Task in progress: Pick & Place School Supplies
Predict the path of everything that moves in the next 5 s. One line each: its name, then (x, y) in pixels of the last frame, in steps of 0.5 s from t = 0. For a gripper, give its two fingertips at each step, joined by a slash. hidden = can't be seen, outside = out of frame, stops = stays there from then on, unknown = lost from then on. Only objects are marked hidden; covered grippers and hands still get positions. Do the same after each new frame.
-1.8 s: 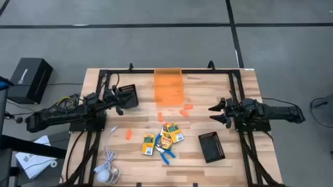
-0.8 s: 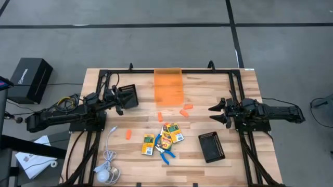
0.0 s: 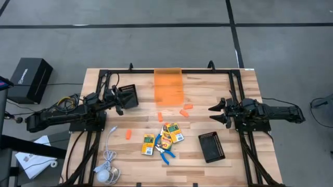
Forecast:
robot's left gripper: (133, 93)/(133, 95) (133, 93)/(133, 95) (132, 92)/(133, 95) (130, 90)/(130, 91) (130, 88)/(128, 90) (150, 110)/(149, 112) (151, 122)/(150, 124) (150, 131)/(149, 133) (151, 130)/(149, 133) (150, 132)/(149, 135) (150, 135)/(149, 138)
robot's right gripper: (209, 116)/(208, 110) (209, 116)/(208, 110) (209, 116)/(208, 110) (227, 99)/(224, 90) (235, 85)/(230, 80) (219, 82)/(215, 77) (210, 81)/(206, 77) (207, 80)/(203, 75) (204, 80)/(200, 76) stops

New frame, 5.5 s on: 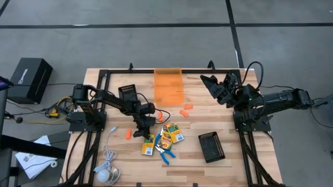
yellow crayon box: (148, 144) (152, 144) (158, 131) (163, 102) (170, 90) (172, 91) (165, 89) stops
robot's left gripper: (150, 138)/(149, 139) (152, 137)/(152, 137) (154, 125)/(154, 125) (156, 94)/(156, 94) (165, 87)/(165, 87) (167, 83)/(167, 84) (165, 85)/(165, 87) (164, 115)/(165, 118) (165, 122)/(165, 125) (165, 120)/(166, 123) (166, 121)/(168, 124)
robot's right gripper: (204, 81)/(200, 76) (206, 78)/(202, 73) (208, 74)/(203, 69) stops

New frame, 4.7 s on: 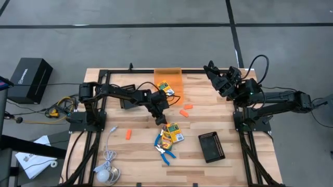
yellow crayon box: (175, 132) (175, 132) (175, 132) (176, 133) (177, 133) (177, 133) (177, 130) (180, 115) (182, 101) (178, 97) (172, 96)
robot's left gripper: (165, 120)/(167, 123) (167, 123)/(169, 126) (167, 124)/(169, 127) (168, 125)/(170, 127) (170, 124)/(171, 126) (169, 128)/(171, 130) (170, 128)/(170, 128) (174, 126)/(174, 126) (174, 102)/(174, 102) (164, 80)/(164, 80) (164, 83)/(165, 84)

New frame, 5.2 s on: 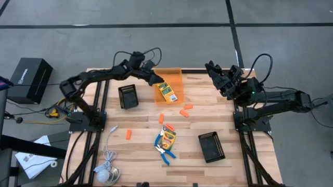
robot's left gripper: (163, 80)/(164, 82) (160, 110)/(159, 112) (156, 123)/(157, 126) (155, 129)/(157, 132) (157, 128)/(159, 131) (157, 129)/(159, 131) (161, 135)/(164, 137) (162, 136)/(165, 138) (160, 138)/(164, 140) (161, 140)/(165, 141) (163, 141)/(166, 142)
robot's right gripper: (209, 70)/(205, 64) (210, 70)/(206, 64) (210, 73)/(205, 67) (209, 78)/(204, 72) (209, 80)/(203, 74) (210, 74)/(205, 68) (210, 75)/(204, 68) stops

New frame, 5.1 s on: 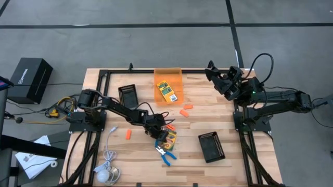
yellow crayon box: (169, 140) (173, 135) (174, 116) (170, 89) (166, 90) (163, 98) (163, 98) (163, 98) (163, 98) (165, 96) (165, 95)
robot's left gripper: (163, 141)/(166, 142) (169, 140)/(170, 140) (173, 116)/(173, 116) (165, 88)/(165, 88) (164, 88)/(166, 88) (167, 80)/(168, 80) (159, 96)/(160, 97) (160, 99)/(160, 99) (159, 101)/(159, 101) (159, 96)/(159, 96) (167, 90)/(167, 90)
robot's right gripper: (211, 76)/(205, 70) (212, 76)/(205, 70) (213, 76)/(206, 69) (213, 74)/(207, 67) (212, 72)/(206, 65) (213, 69)/(206, 62) (213, 66)/(207, 60) stops

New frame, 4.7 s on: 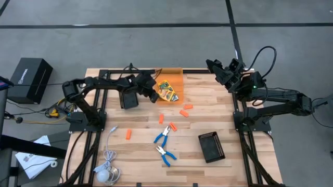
robot's left gripper: (159, 95)/(159, 95) (168, 92)/(168, 92) (166, 129)/(166, 129) (165, 138)/(165, 139) (159, 129)/(159, 129) (160, 108)/(160, 108) (147, 77)/(147, 77) (137, 71)/(137, 71) (130, 65)/(130, 65) stops
robot's right gripper: (213, 66)/(207, 60) (205, 73)/(199, 68) (189, 92)/(185, 86) (178, 95)/(172, 86) (168, 87)/(162, 78) (167, 87)/(162, 78) (175, 74)/(169, 66) (177, 63)/(174, 54) (176, 60)/(174, 51) (176, 62)/(173, 53) (176, 64)/(173, 54)

